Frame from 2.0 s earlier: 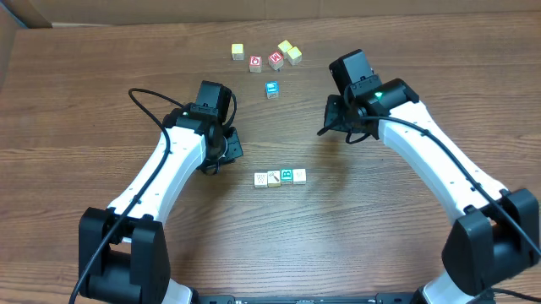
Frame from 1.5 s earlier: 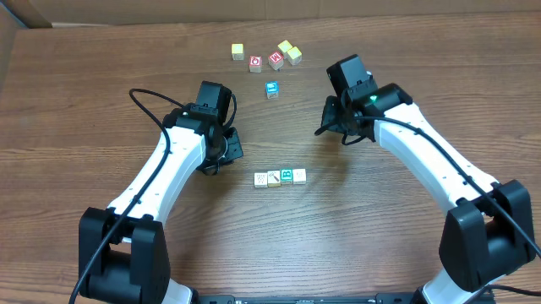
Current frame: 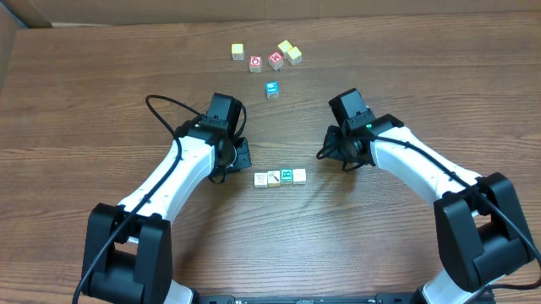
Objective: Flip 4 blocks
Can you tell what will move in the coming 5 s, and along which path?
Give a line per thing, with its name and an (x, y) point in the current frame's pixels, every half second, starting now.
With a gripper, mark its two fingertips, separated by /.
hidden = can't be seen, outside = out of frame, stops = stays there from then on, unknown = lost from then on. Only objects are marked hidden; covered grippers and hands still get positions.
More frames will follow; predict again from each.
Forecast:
robot's left gripper: (235, 164)/(235, 164) (237, 173)/(237, 173) (236, 184)/(236, 184) (242, 184)/(242, 184) (246, 183)/(246, 183) (248, 181)/(248, 181) stops
robot's right gripper: (336, 149)/(336, 149) (334, 157)/(334, 157) (321, 165)/(321, 165) (313, 171)/(313, 171) (311, 171)/(311, 171) (308, 171)/(308, 171) (308, 173)/(308, 173) stops

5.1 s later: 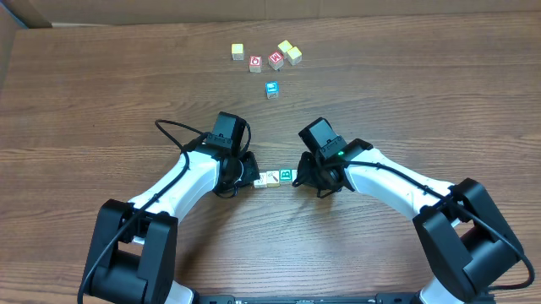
white W block: (260, 180) (259, 175) (258, 173) (257, 172) (258, 171) (259, 168) (259, 167) (261, 164) (263, 160) stops
green B block: (286, 177) (284, 176) (283, 175) (282, 175) (282, 175) (282, 175) (282, 175) (283, 175) (280, 177) (276, 180) (273, 181)
pale white block: (298, 177) (297, 177) (296, 177) (294, 179) (294, 179) (294, 179) (293, 180) (294, 181) (288, 187) hidden hidden
robot's left gripper: (249, 179)/(249, 179) (249, 173)/(249, 173) (248, 170)/(248, 170) (246, 168)/(246, 168) (248, 165)/(248, 165) (248, 161)/(249, 161) (249, 160)/(249, 160) (253, 156)/(253, 156) (254, 151)/(255, 151) (256, 149)/(256, 149) (257, 148)/(257, 148)
robot's right gripper: (307, 178)/(307, 178) (305, 179)/(305, 179) (303, 182)/(303, 182) (301, 185)/(301, 185) (301, 187)/(301, 187) (300, 188)/(300, 188) (299, 189)/(299, 189) (298, 192)/(298, 192) (290, 198)/(290, 198) (283, 200)/(283, 200) (277, 203)/(277, 203)

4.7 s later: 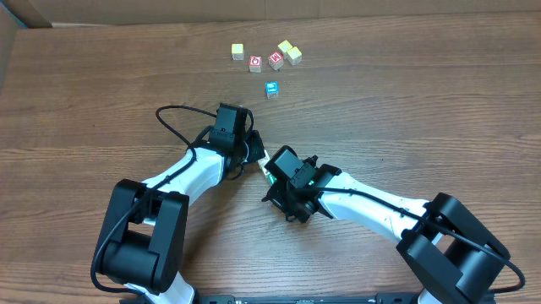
robot's left gripper: (256, 148)/(256, 148) (257, 147)/(257, 147) (258, 146)/(258, 146) (258, 147)/(259, 147) (259, 146)/(259, 146) (237, 127)/(237, 127) (234, 144)/(234, 144) (241, 157)/(241, 157) stops
robot's right gripper: (280, 202)/(280, 202) (272, 203)/(272, 203) (269, 203)/(271, 204) (272, 205)/(272, 205) (273, 210)/(273, 210) (284, 187)/(284, 187) (294, 163)/(294, 163) (289, 173)/(289, 173) (284, 176)/(284, 176) stops

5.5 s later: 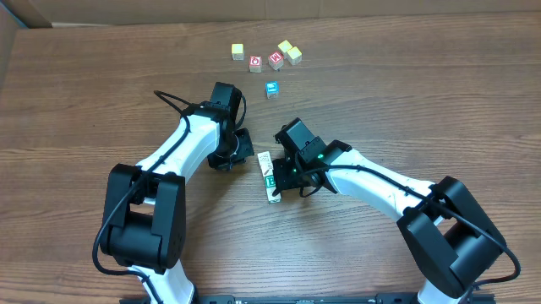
robot's left gripper: (240, 160)/(240, 160) (240, 160)/(240, 160) (243, 149)/(243, 149) (254, 136)/(254, 136) (256, 138)/(256, 138) (263, 144)/(263, 144) (265, 145)/(265, 145) (264, 146)/(264, 146) (265, 146)/(265, 146) (276, 146)/(276, 146) (276, 144)/(276, 144)
robot's right gripper: (280, 178)/(280, 178) (279, 177)/(279, 177) (283, 168)/(283, 168) (295, 171)/(295, 171) (297, 188)/(297, 188) (287, 213)/(287, 213) (283, 211)/(283, 211) (280, 209)/(280, 209) (278, 209)/(278, 209) stops

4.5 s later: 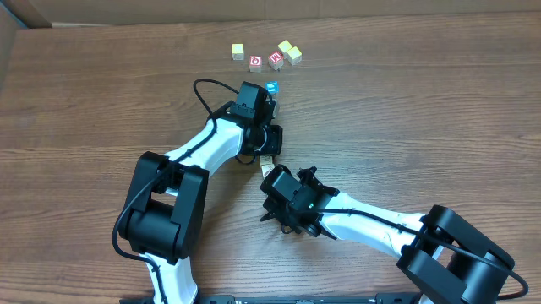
robot's left gripper: (276, 146)/(276, 146) (276, 144)/(276, 144) (259, 131)/(259, 131) (247, 150)/(247, 150) (252, 162)/(252, 162) (258, 164)/(258, 164) (251, 164)/(251, 164) (208, 159)/(227, 153) (178, 164)/(216, 149) stops
robot's right gripper: (276, 207)/(276, 207) (275, 208)/(275, 208) (278, 212)/(278, 212) (282, 215)/(282, 215) (306, 198)/(306, 198) (307, 198)/(307, 198) (306, 196)/(307, 196) (305, 183)/(325, 184) (345, 161)/(383, 162) (359, 160)/(397, 162) (359, 160)/(397, 161)

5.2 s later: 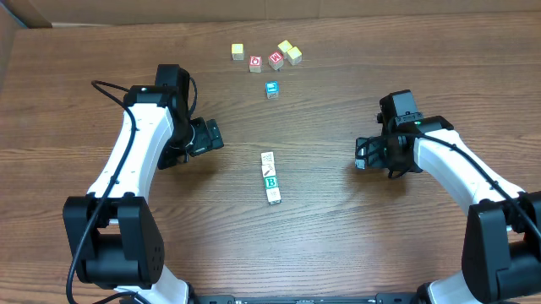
robot's right gripper: (359, 160)/(397, 161) (359, 158)/(398, 160) (372, 131)/(415, 133) (394, 130)/(443, 130) (425, 174)/(479, 168) (420, 193)/(470, 185) (438, 182)/(495, 162) (403, 170)/(448, 158) (390, 176)/(430, 168) stops

